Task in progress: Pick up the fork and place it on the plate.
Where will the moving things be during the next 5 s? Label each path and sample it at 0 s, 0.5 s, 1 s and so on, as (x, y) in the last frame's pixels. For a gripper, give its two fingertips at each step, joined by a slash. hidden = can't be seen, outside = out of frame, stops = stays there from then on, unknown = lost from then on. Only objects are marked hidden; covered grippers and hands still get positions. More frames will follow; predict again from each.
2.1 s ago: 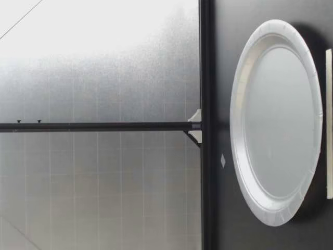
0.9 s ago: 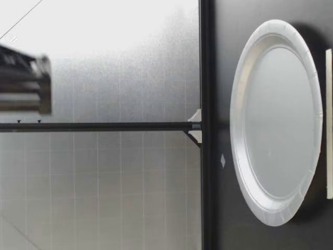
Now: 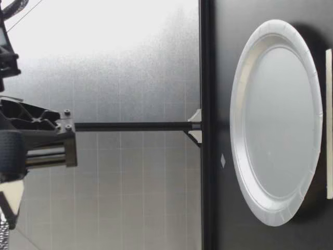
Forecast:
silver fork: hidden (37, 196) (32, 208) (15, 228) (28, 240) (176, 239) (258, 243) (273, 244) (280, 244) (282, 242) (282, 239)
robot's right gripper: outside (16, 220)/(10, 221) (11, 226)/(3, 227) (8, 247)/outside outside outside outside outside outside outside outside

